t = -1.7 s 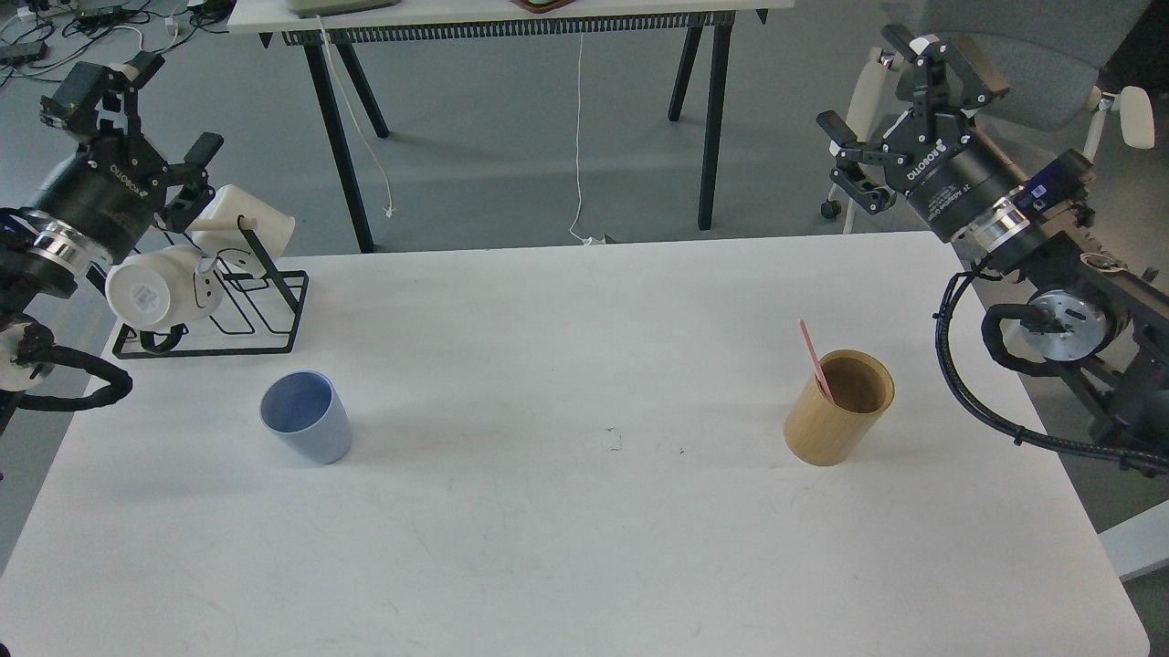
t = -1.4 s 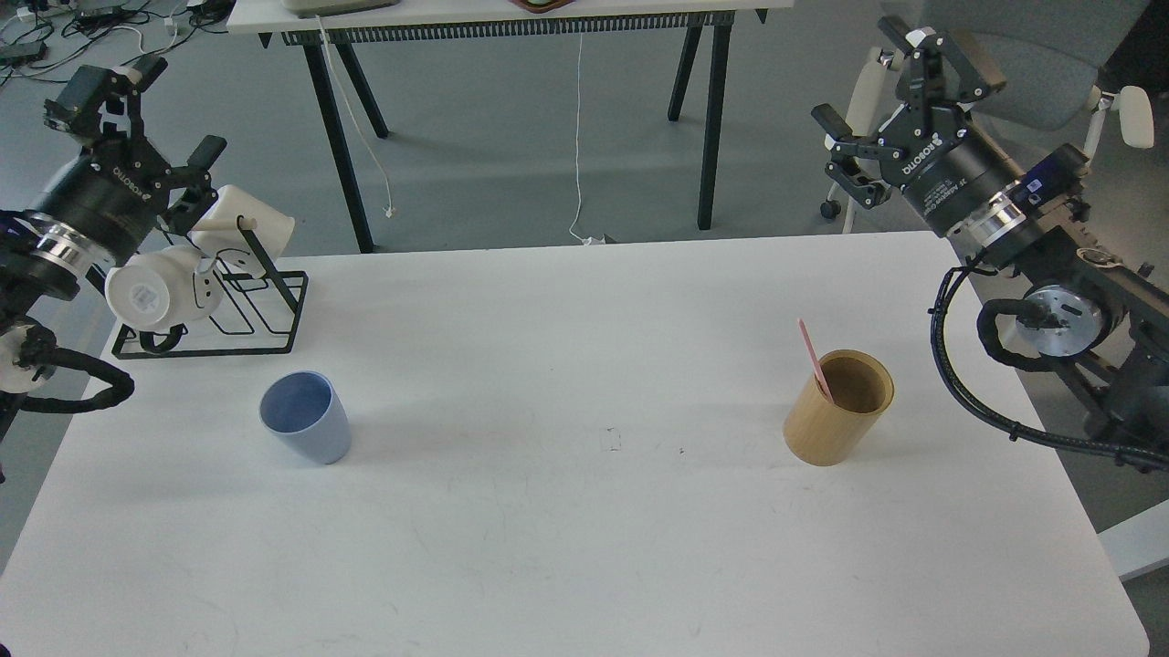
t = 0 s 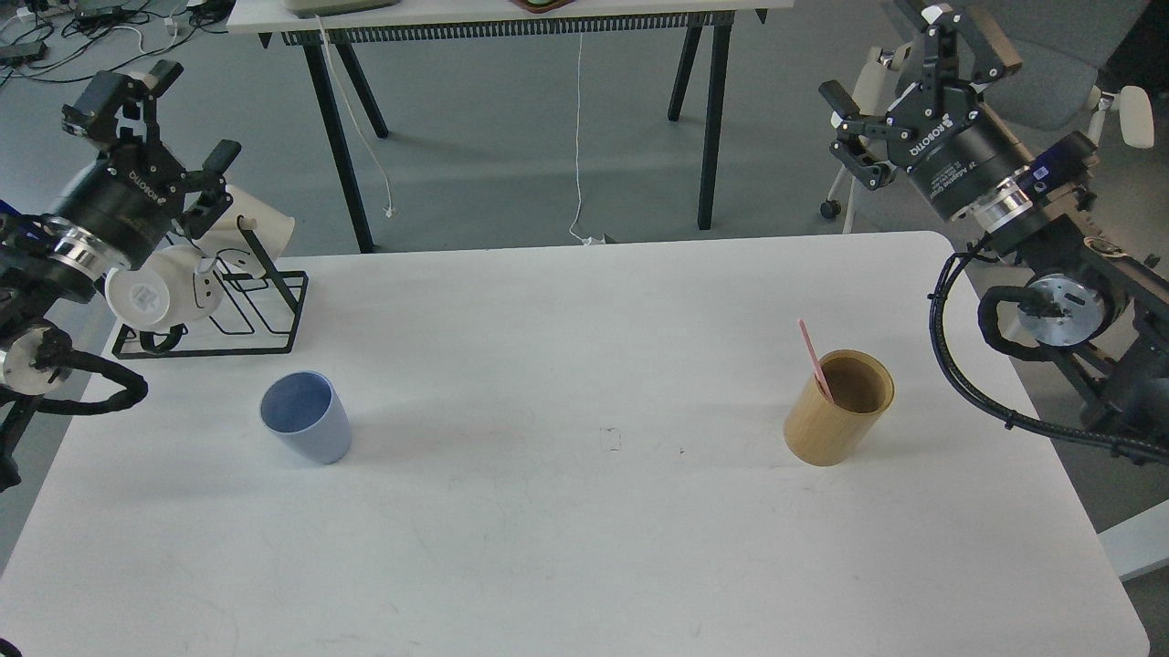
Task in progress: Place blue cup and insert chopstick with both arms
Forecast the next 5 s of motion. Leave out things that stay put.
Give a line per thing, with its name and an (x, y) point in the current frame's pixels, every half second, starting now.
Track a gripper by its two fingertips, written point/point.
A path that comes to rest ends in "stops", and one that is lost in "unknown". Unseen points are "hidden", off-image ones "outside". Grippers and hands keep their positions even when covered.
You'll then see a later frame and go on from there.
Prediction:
blue cup: (305, 418) (305, 418) (305, 418) (305, 418) (305, 418) (306, 418) (309, 418) (350, 391) (487, 364) (597, 376) (619, 394)
robot's left gripper: (177, 74)/(233, 148) (178, 75)/(234, 149) (196, 55)/(236, 133) (280, 320)/(225, 309) (290, 369)/(235, 351) (289, 392)/(239, 381) (299, 398)/(283, 395) (298, 384)/(297, 384) (499, 251)/(498, 251) (579, 347)/(579, 346) (618, 377)/(618, 376)
robot's right gripper: outside/(825, 81) (888, 4)/(817, 88) (884, 2)/(814, 87) (900, 12)/(830, 96) (904, 33)/(837, 114) (919, 32)/(848, 112) (936, 33)/(863, 113) (950, 35)/(875, 113) (1118, 2)/(1024, 77) outside/(1134, 65) outside/(1125, 85)

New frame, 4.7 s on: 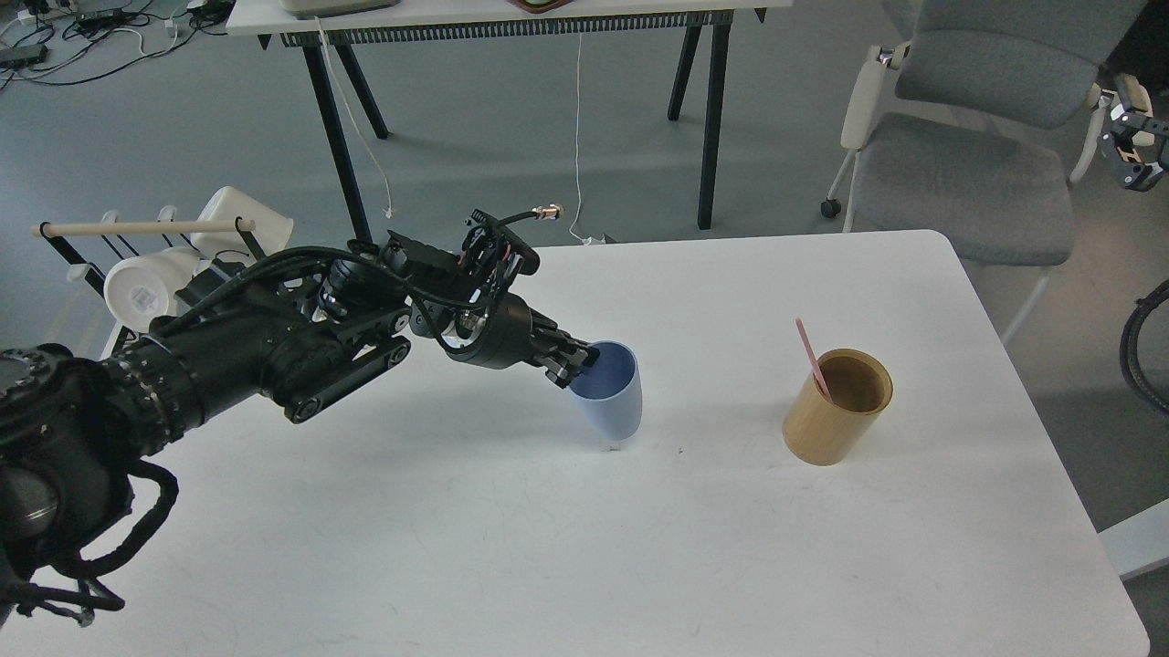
blue cup: (606, 391) (624, 395) (655, 399) (670, 404) (668, 391) (663, 395) stops
robot's left gripper: (589, 355)/(589, 354) (614, 367)/(614, 367) (633, 361)/(632, 359) (661, 371)/(659, 368) (655, 356)/(653, 353) (653, 360)/(650, 355) (646, 366)/(640, 358) (657, 368)/(634, 341) (649, 236)/(615, 238) (539, 54)/(553, 116) (495, 74)/(518, 139)
robot's right gripper: outside/(1127, 71) outside/(1125, 88) outside/(1123, 100) outside/(1119, 106) outside/(1117, 119) outside/(1114, 134) outside/(1113, 134) outside/(1104, 138) (1045, 60)/(1004, 138) (955, 156)/(1006, 149) (920, 314)/(974, 283)

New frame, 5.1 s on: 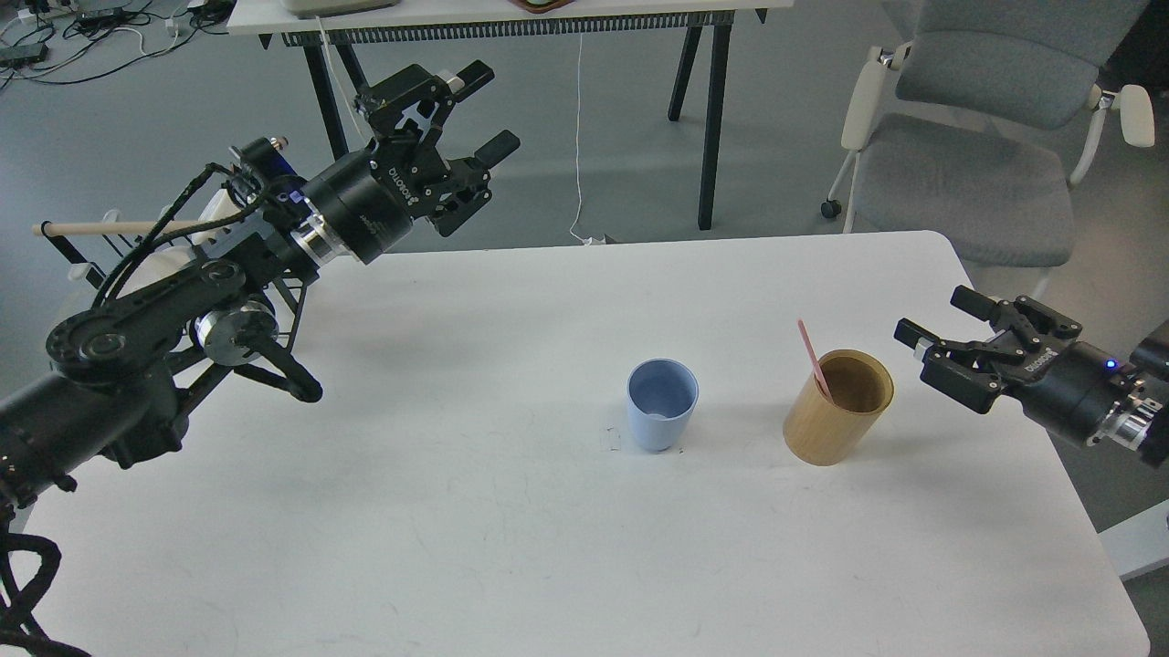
pink chopstick: (824, 381) (824, 381) (824, 380) (824, 376) (862, 327) (900, 278) (857, 239) (769, 276) (683, 313) (665, 347) (674, 353)
robot's left gripper: (491, 83)/(515, 147) (485, 85)/(510, 151) (480, 93)/(506, 159) (474, 97)/(499, 163) (479, 100)/(504, 165) (493, 102)/(518, 167) (447, 141)/(469, 202) (433, 160)/(454, 219) stops
robot's right gripper: (900, 328)/(952, 297) (814, 363)/(858, 331) (768, 348)/(791, 329) (779, 331)/(785, 325) (817, 320)/(819, 318) (875, 248)/(876, 247) (785, 148)/(785, 148) (662, 236)/(662, 235) (658, 256)/(662, 252) (637, 284)/(677, 243) (711, 120)/(751, 122)

